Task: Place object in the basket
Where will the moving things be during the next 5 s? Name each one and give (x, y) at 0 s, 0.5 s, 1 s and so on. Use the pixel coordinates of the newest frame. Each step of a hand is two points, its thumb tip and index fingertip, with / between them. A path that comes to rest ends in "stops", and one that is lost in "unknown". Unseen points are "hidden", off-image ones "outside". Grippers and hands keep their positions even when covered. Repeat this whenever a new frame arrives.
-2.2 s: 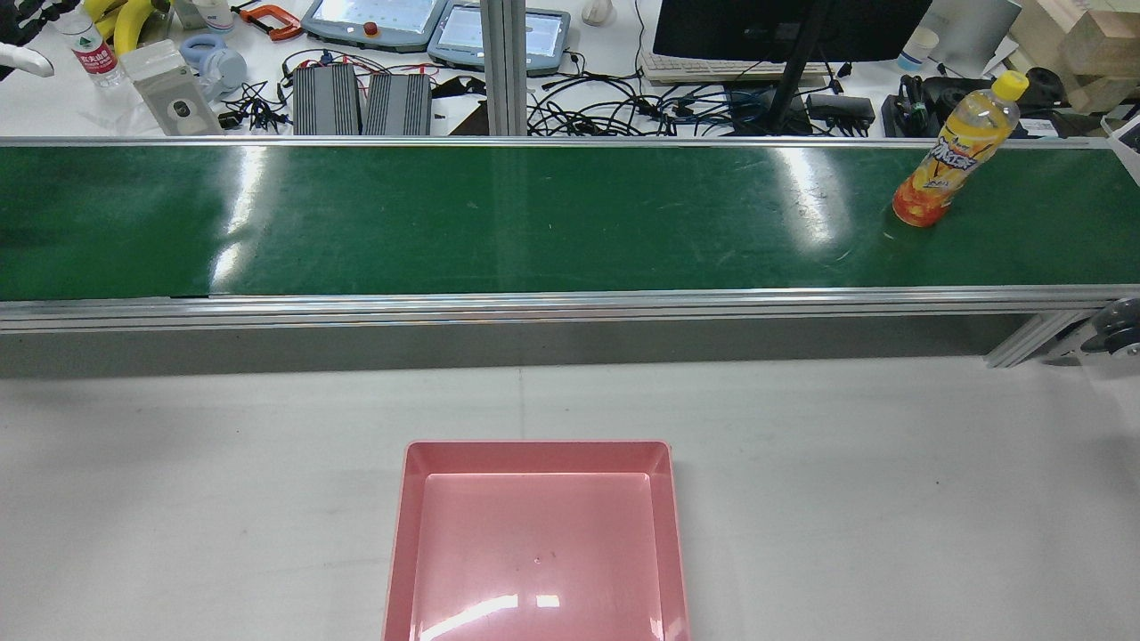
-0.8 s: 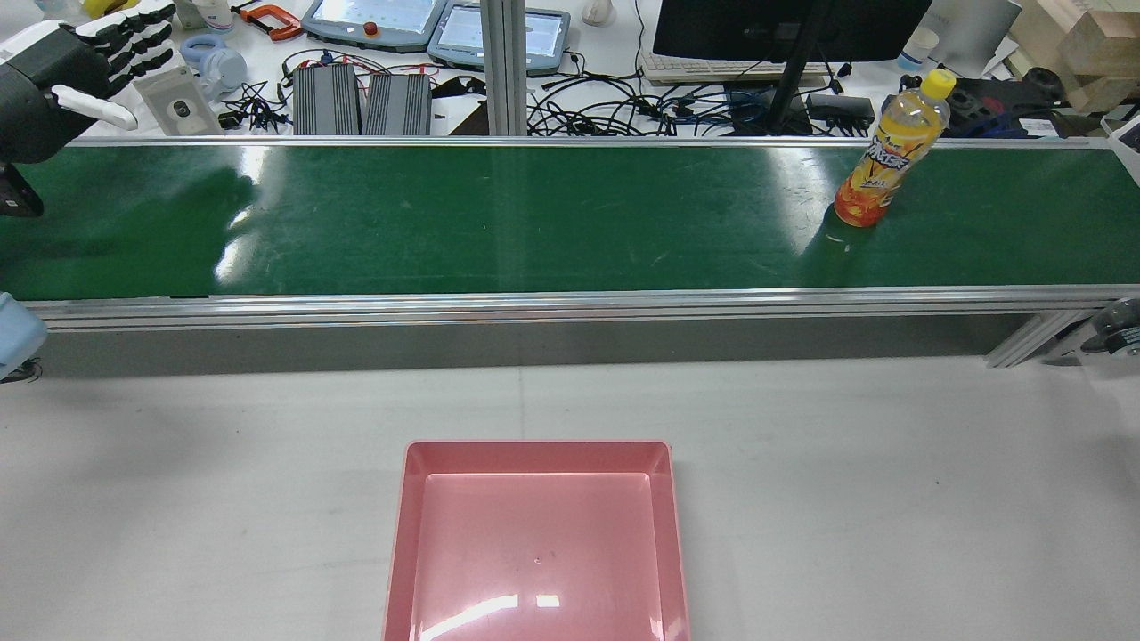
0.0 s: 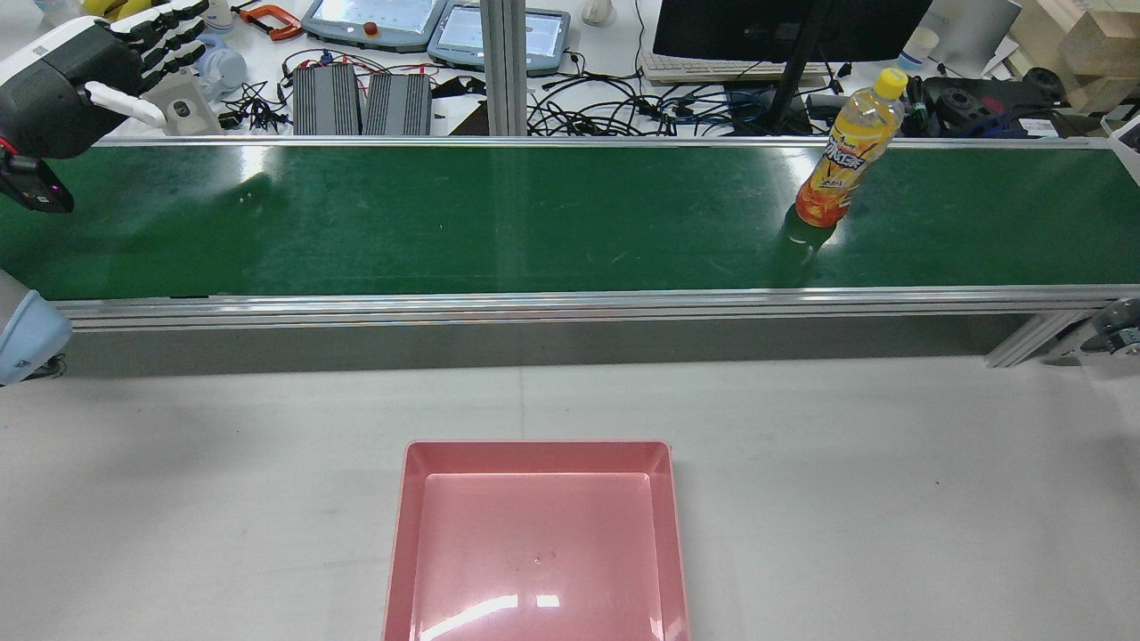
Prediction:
orange drink bottle with yellow cap: (850, 150) (825, 150) (799, 149) (774, 149) (749, 148) (725, 148) (699, 148) (672, 148) (646, 148) (619, 148) (592, 148)

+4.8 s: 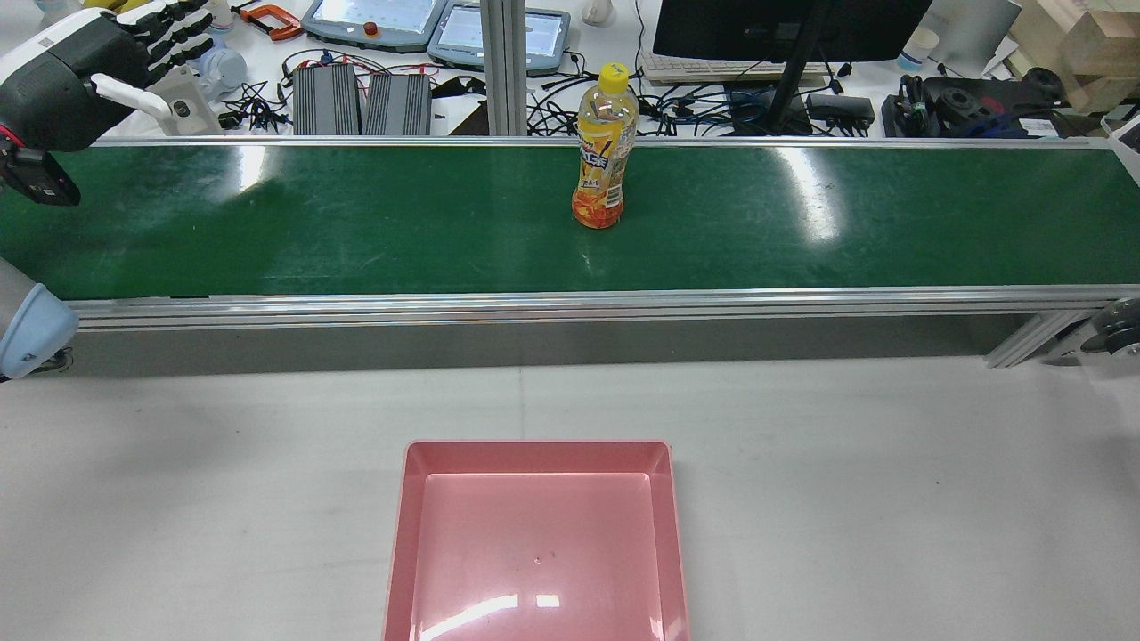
orange drink bottle with yellow cap: (604, 148) (575, 148) (548, 147) (522, 146) (494, 146) (469, 146) (445, 146) (447, 142) (457, 123) (533, 162) (592, 275)
five-fingered robot hand: (169, 114)/(210, 0) (204, 120)/(246, 2) (266, 133)/(312, 16) (341, 149)/(388, 32) (399, 169)/(447, 51) (427, 168)/(477, 53) (448, 173)/(499, 65) (466, 176)/(510, 105) (474, 153)/(498, 127) (546, 195)/(563, 185) (601, 318)/(619, 307)

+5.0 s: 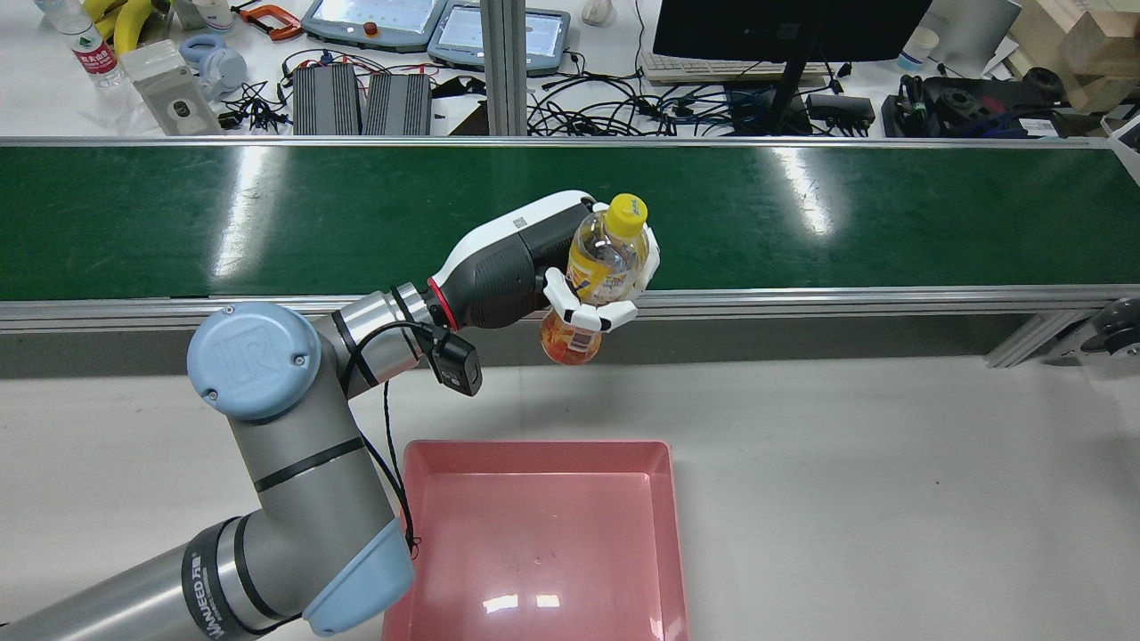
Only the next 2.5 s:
orange drink bottle with yellow cap: (595, 281) (601, 389) (570, 455) (539, 481) (548, 510) (556, 532)
five-fingered robot hand: (604, 324)/(622, 313) (604, 438)/(622, 429) (567, 513)/(592, 495) (514, 584)/(587, 483) (504, 580)/(622, 419) (497, 577)/(650, 369)

